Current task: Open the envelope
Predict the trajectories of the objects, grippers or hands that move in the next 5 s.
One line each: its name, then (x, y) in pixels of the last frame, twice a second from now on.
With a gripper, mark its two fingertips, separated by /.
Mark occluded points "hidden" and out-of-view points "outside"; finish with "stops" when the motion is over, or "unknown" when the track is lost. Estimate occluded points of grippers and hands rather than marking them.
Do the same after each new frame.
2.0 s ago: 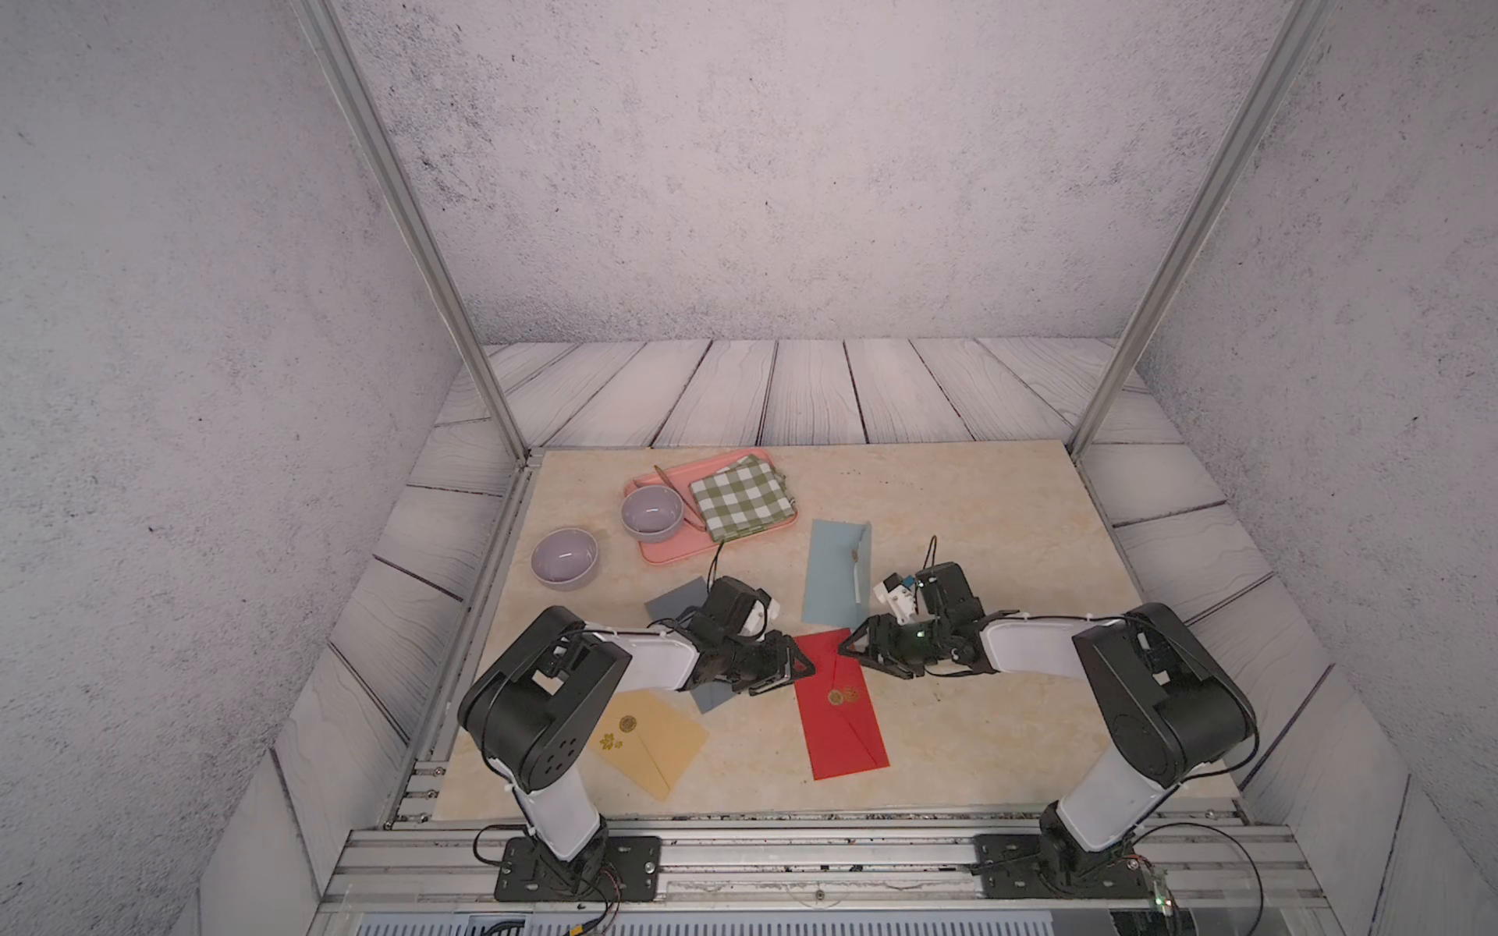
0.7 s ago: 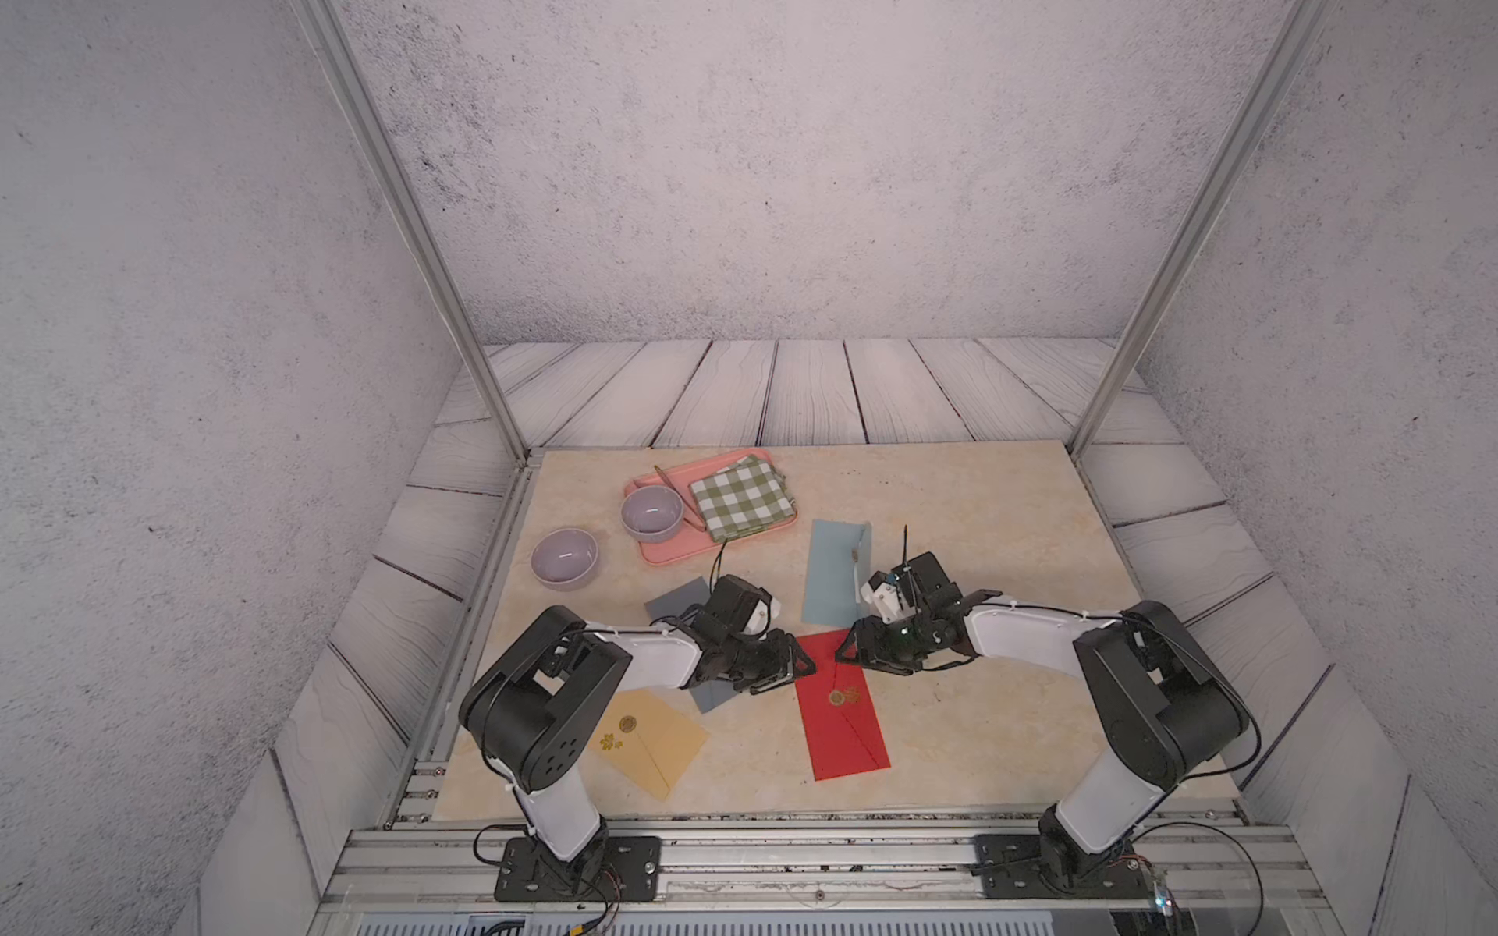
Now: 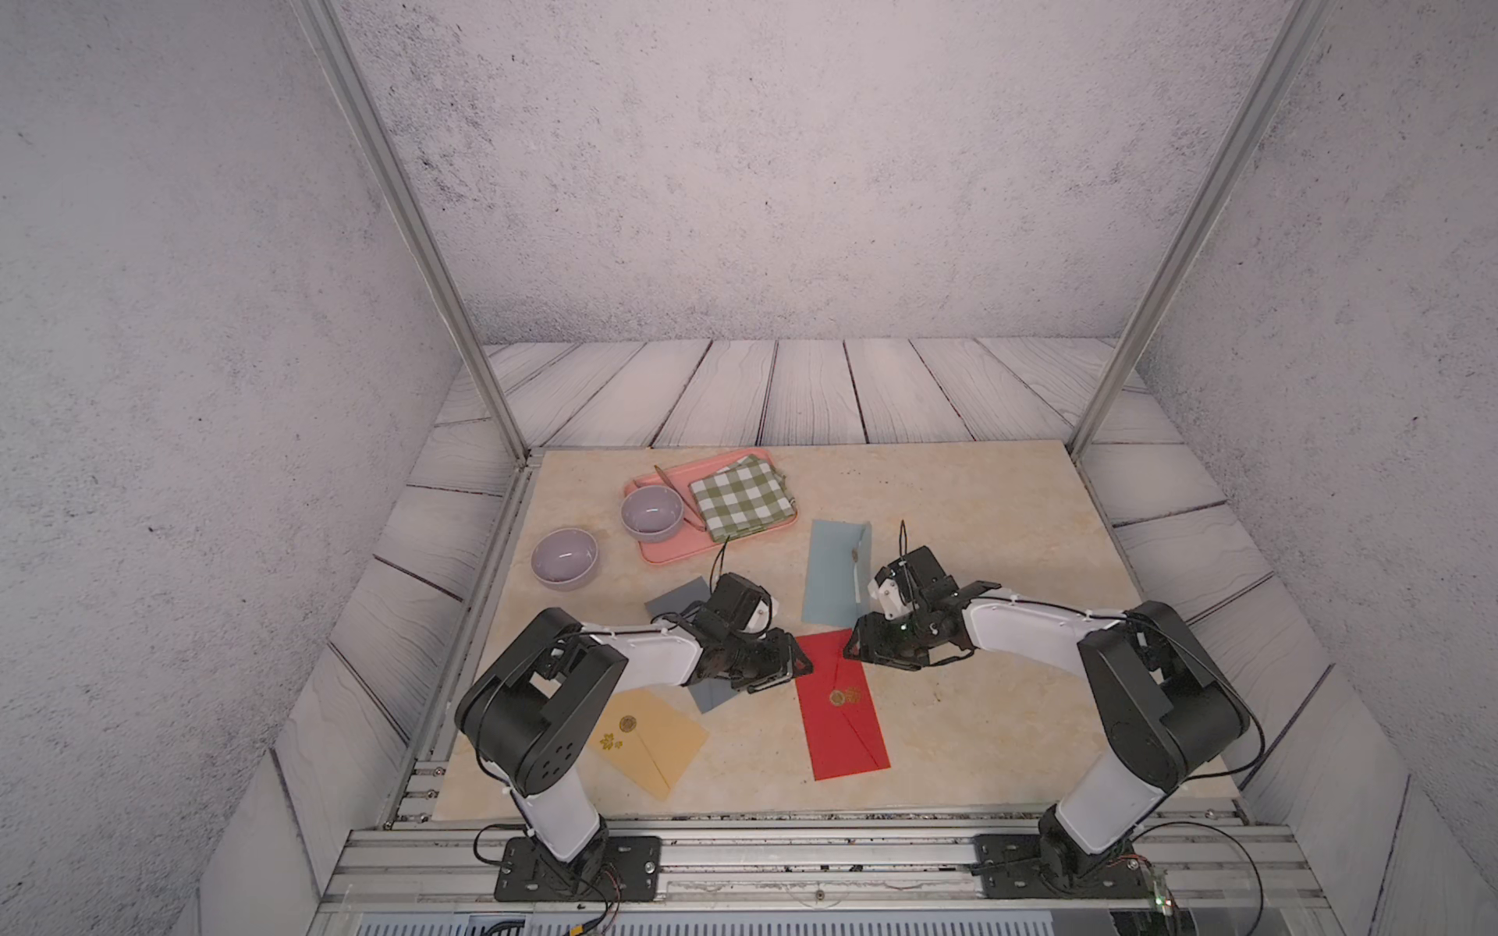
robot's left gripper: (789, 677)/(810, 669) (796, 673)/(817, 664) (795, 675)/(815, 666) (787, 676)/(808, 668) (774, 676)/(797, 669) (770, 680)/(792, 672) (776, 720)/(800, 713) (806, 723)/(828, 715) (811, 722)/(832, 713) (799, 717)/(820, 708) (798, 717)/(818, 707)
robot's right gripper: (845, 654)/(873, 660) (832, 647)/(855, 654) (834, 645)/(859, 651) (839, 662)/(864, 662) (829, 682)/(843, 680) (828, 692)/(846, 684) (873, 709)/(904, 716) (865, 724)/(895, 733) (855, 725)/(885, 731) (847, 707)/(869, 712) (849, 703)/(861, 706)

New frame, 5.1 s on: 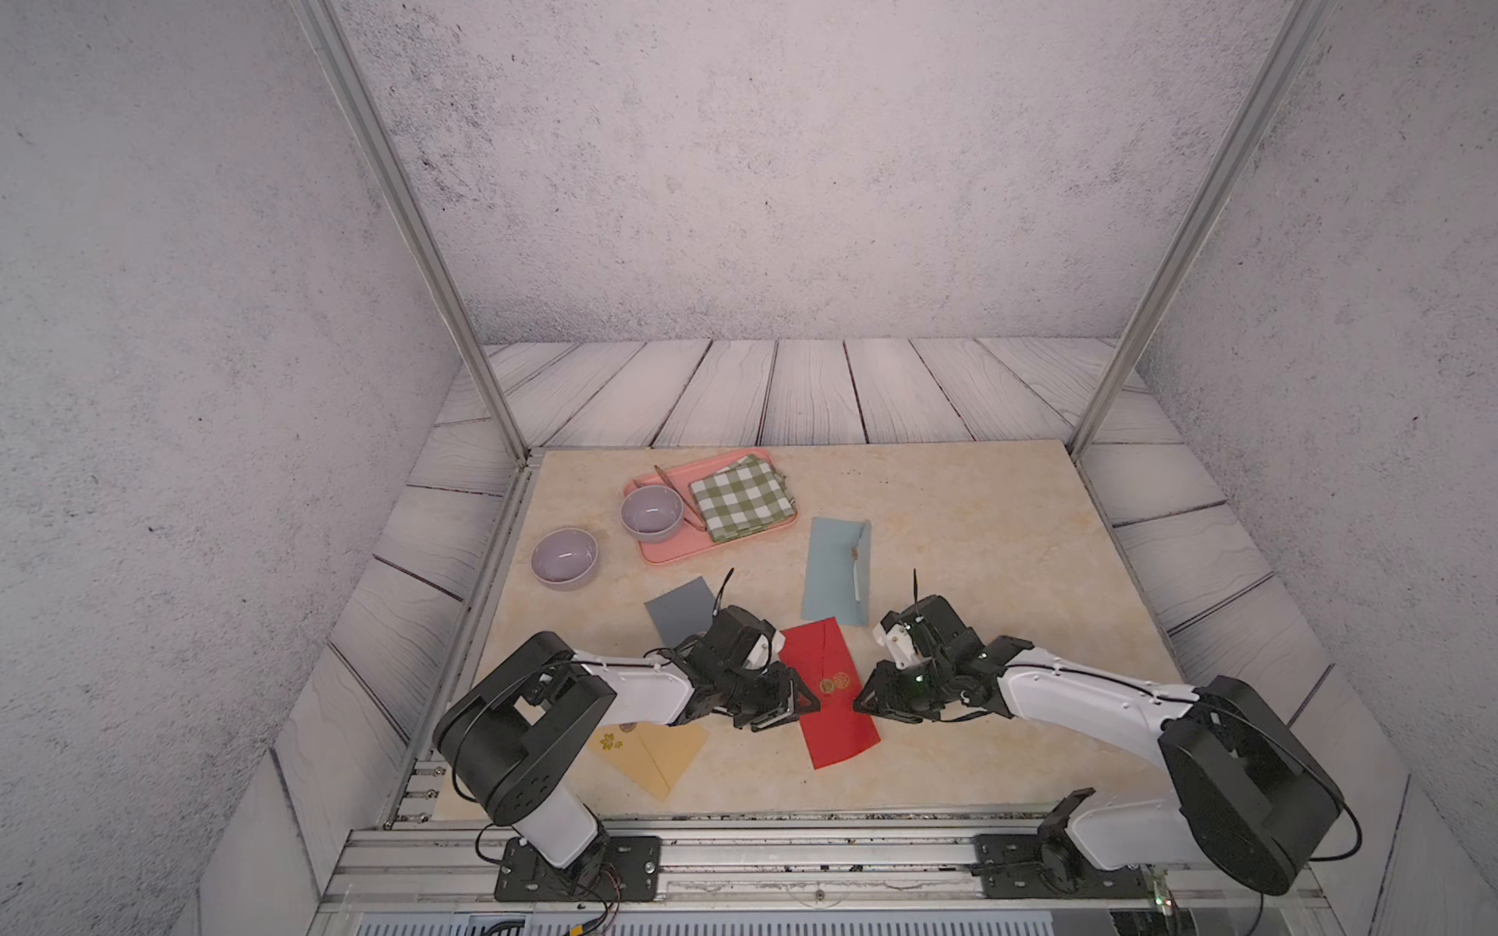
red envelope: (829, 690) (831, 692) (827, 673) (820, 672) (820, 662) (828, 650) (810, 604) (805, 599) (800, 613) (796, 626) (798, 633)
robot's left gripper: (798, 717)/(818, 707) (797, 714)/(817, 705) (766, 706)/(790, 696) (780, 695)/(801, 683) (794, 687)/(811, 674) (785, 686)/(803, 673) (775, 578)/(789, 568) (788, 548)/(789, 548) (792, 565)/(792, 566) (801, 585)/(802, 585) (809, 593)/(809, 593)
robot's right gripper: (853, 708)/(865, 711) (866, 724)/(867, 724) (860, 701)/(861, 702) (853, 698)/(853, 698) (844, 691)/(849, 695) (849, 685)/(850, 685) (837, 634)/(837, 633) (841, 632)/(843, 630) (865, 588)/(889, 591) (833, 578)/(863, 582) (816, 578)/(849, 585)

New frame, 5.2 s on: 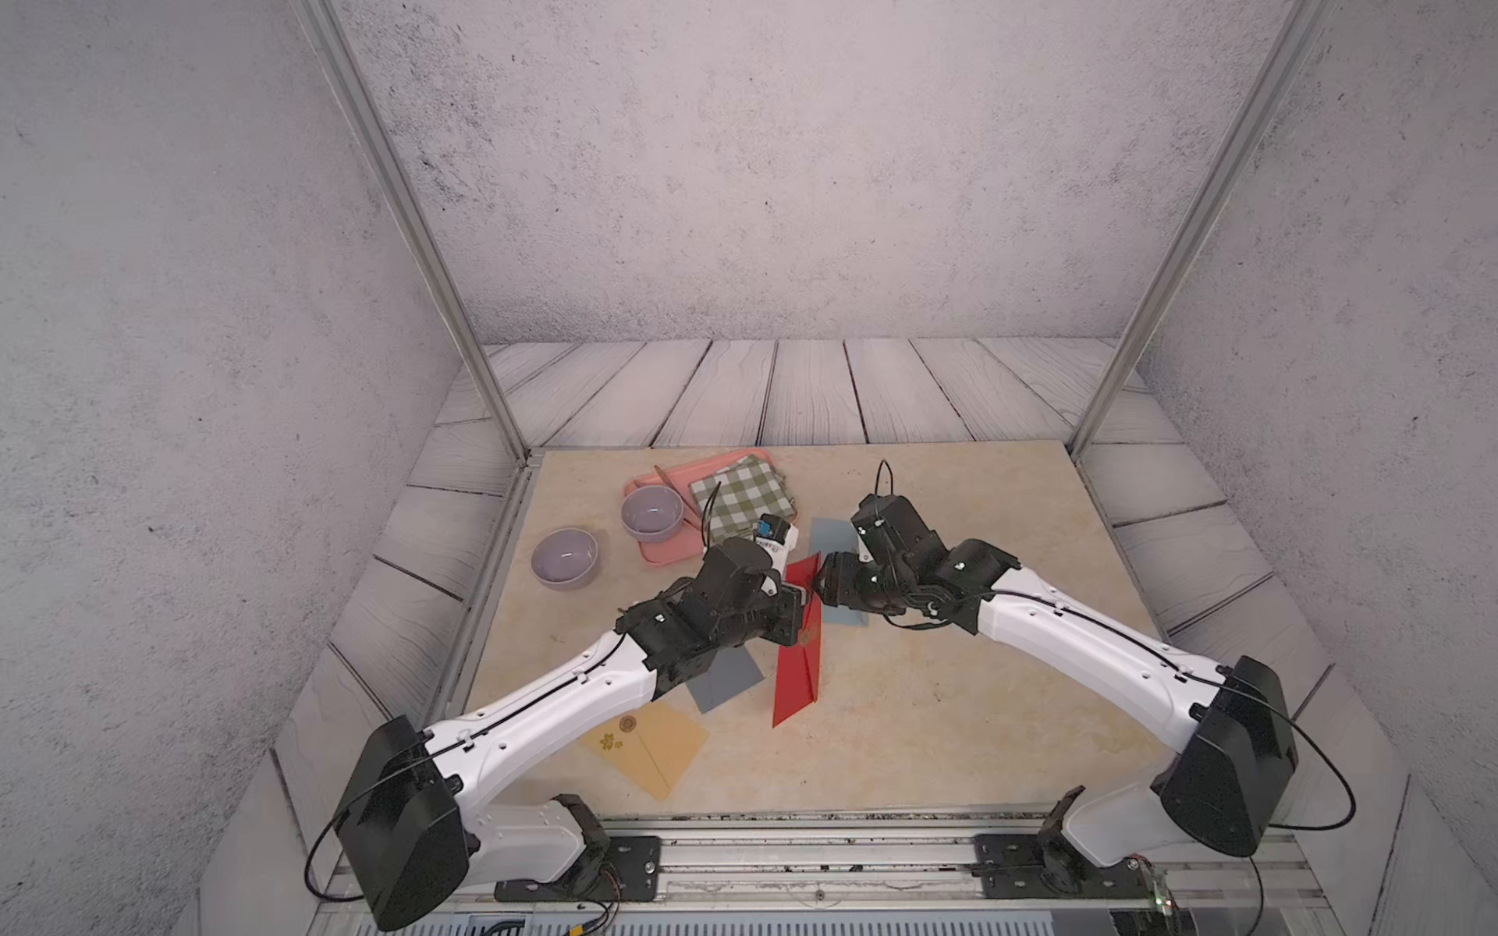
red envelope: (798, 636) (798, 634) (793, 634) (803, 627) (804, 619) (818, 603) (825, 598) (862, 588) (930, 580) (919, 601) (915, 606)
robot's left gripper: (807, 596)/(807, 596) (808, 596)/(808, 596) (808, 597)/(808, 597) (810, 592)/(810, 592) (784, 577)/(784, 577) (795, 557)/(795, 557) (799, 555)/(800, 553) (794, 569)/(806, 556) (752, 593)/(773, 582) (707, 621)/(731, 609) (672, 625)/(701, 609)
robot's right gripper: (816, 581)/(851, 588) (833, 586)/(868, 591) (814, 596)/(845, 600) (823, 605)/(855, 609) (853, 626)/(896, 620) (853, 629)/(882, 620) (861, 616)/(868, 614) (893, 610)/(895, 609) (957, 601)/(958, 602) (946, 615)/(956, 618) (918, 562)/(944, 574)

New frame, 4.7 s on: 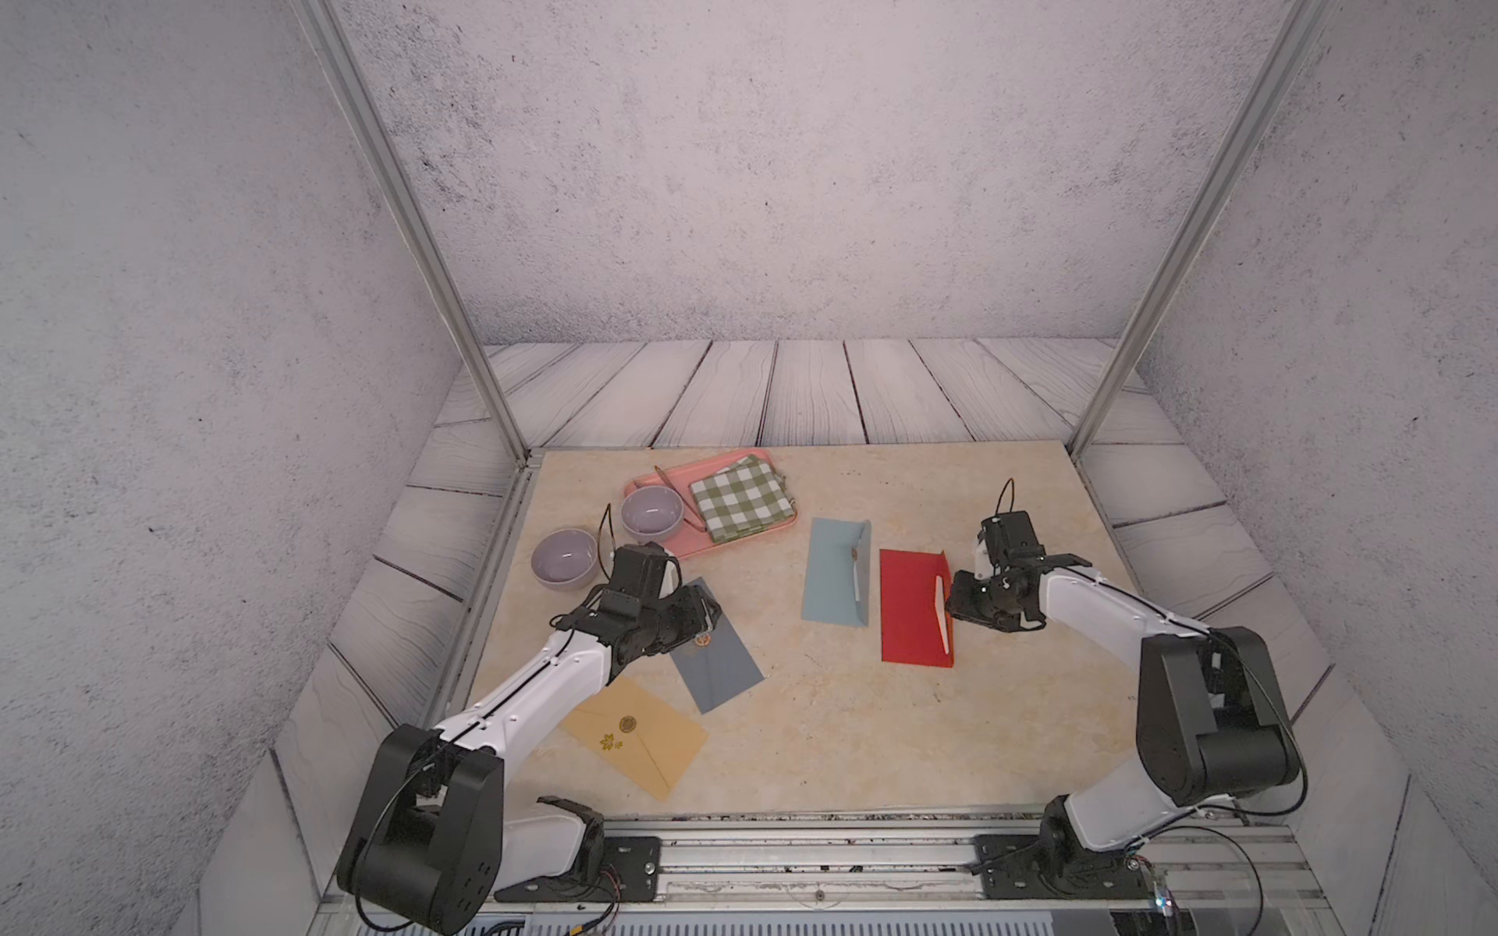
gray envelope: (705, 643) (705, 643) (707, 643) (719, 641) (768, 676) (770, 679) (770, 679) (767, 701) (763, 737) (769, 734) (782, 730)
robot's left gripper: (694, 622)/(719, 609) (662, 637)/(692, 618) (663, 650)/(690, 628) (683, 648)/(706, 628) (736, 659)/(760, 644) (708, 654)/(738, 640) (713, 708)/(739, 691) (706, 734)/(734, 715) (677, 760)/(709, 738) (687, 776)/(721, 751) (710, 755)/(743, 732)
robot's right gripper: (947, 605)/(968, 612) (847, 575)/(872, 581) (761, 611)/(785, 612) (742, 640)/(763, 638) (777, 727)/(796, 724) (767, 618)/(794, 608) (768, 612)/(798, 602) (798, 675)/(825, 670) (788, 658)/(815, 651) (785, 673)/(812, 665) (801, 679)/(829, 673)

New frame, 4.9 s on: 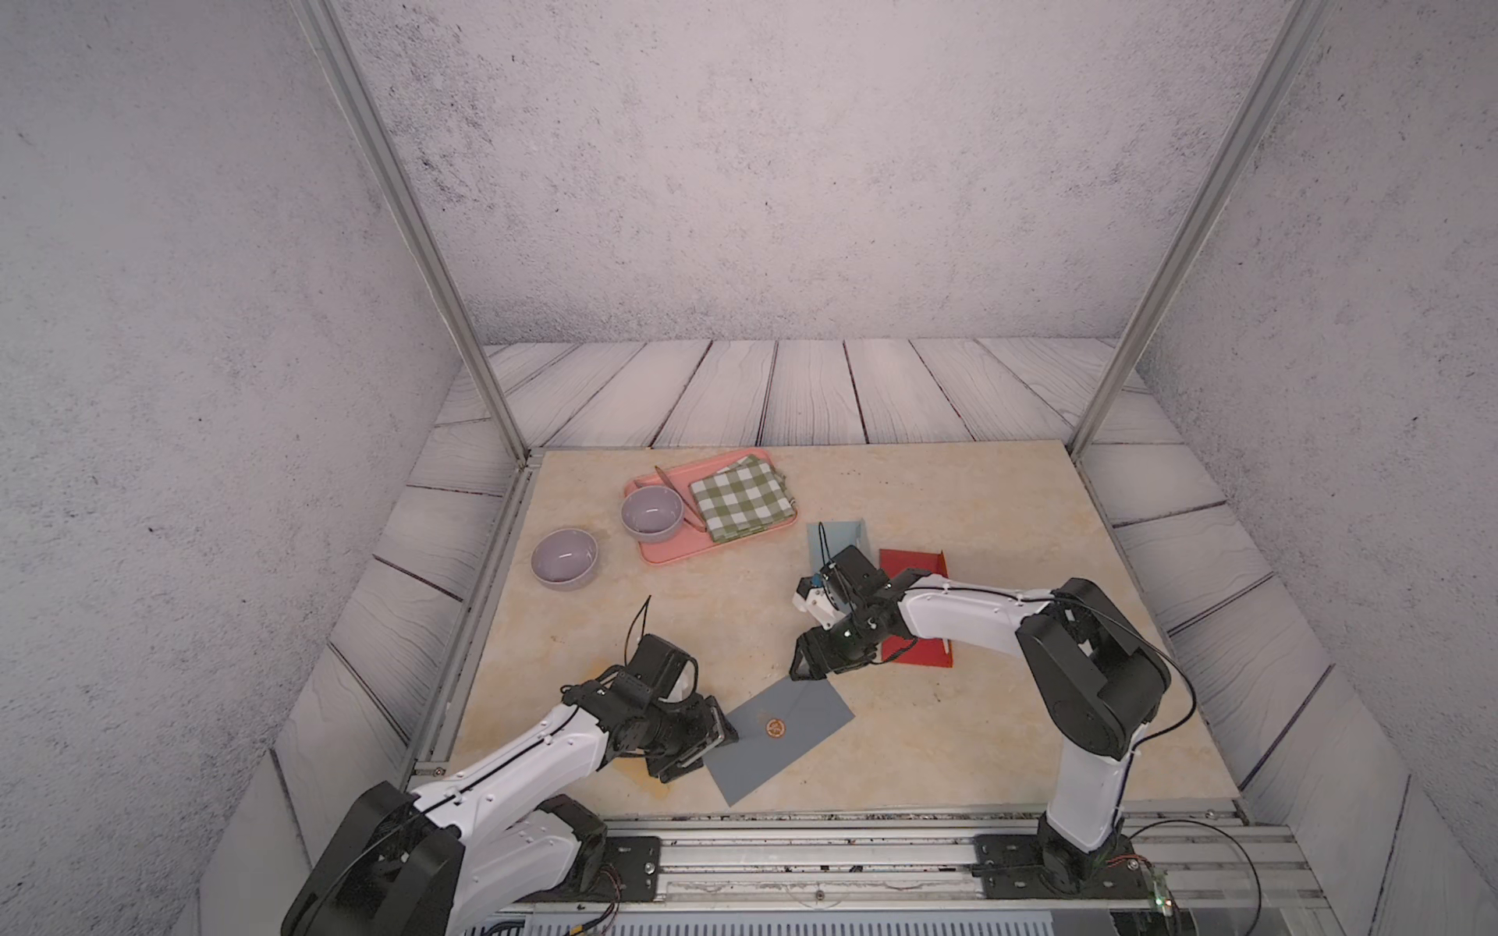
gray envelope: (775, 732) (808, 710) (806, 705) (811, 703) (817, 702) (813, 701) (810, 700) (811, 686) (815, 659) (836, 600) (857, 570)
robot's left gripper: (703, 762)/(737, 738) (754, 694)/(786, 676) (728, 649)/(762, 634) (736, 732)/(770, 712) (770, 690)/(801, 671) (764, 695)/(794, 675) (767, 692)/(795, 671) (768, 691)/(797, 670) (737, 642)/(766, 622) (727, 580)/(750, 564) (701, 531)/(743, 518)
robot's right gripper: (791, 678)/(819, 671) (842, 696)/(873, 697) (860, 711)/(897, 709) (829, 683)/(860, 675) (832, 711)/(859, 710) (827, 698)/(846, 704) (830, 700)/(841, 706) (825, 688)/(827, 689) (829, 649)/(830, 649) (857, 599)/(858, 599) (883, 571)/(883, 571)

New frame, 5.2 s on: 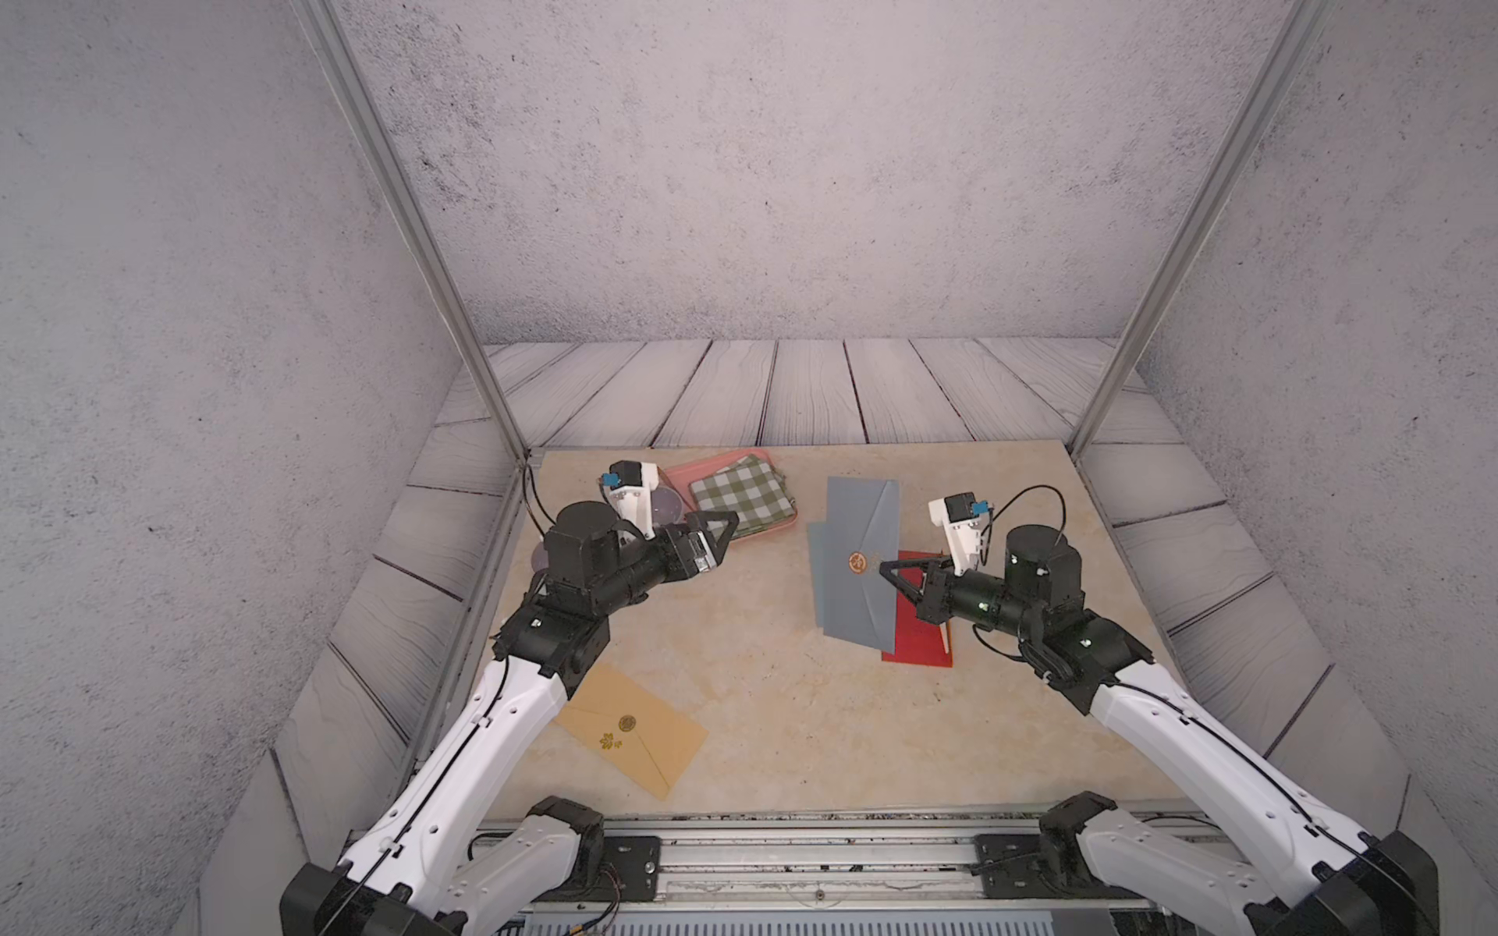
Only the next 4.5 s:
gray envelope: (861, 564) (836, 562) (823, 563) (818, 571) (817, 578) (793, 582) (776, 598) (774, 609) (788, 615) (798, 613)
robot's left gripper: (691, 527)/(735, 516) (752, 527)/(775, 518) (780, 526)/(796, 520) (791, 521)/(799, 519) (793, 526)/(793, 526) (770, 531)/(770, 531) (760, 553)/(761, 553) (763, 567)/(764, 567) (779, 570)/(780, 571) (792, 571)/(793, 571)
robot's right gripper: (883, 567)/(883, 567) (861, 565)/(861, 565) (851, 567)/(851, 567) (841, 569)/(841, 569) (842, 572)/(843, 572) (874, 549)/(917, 554) (896, 550)/(940, 568) (877, 552)/(912, 568) (852, 569)/(886, 581) (821, 576)/(857, 578)

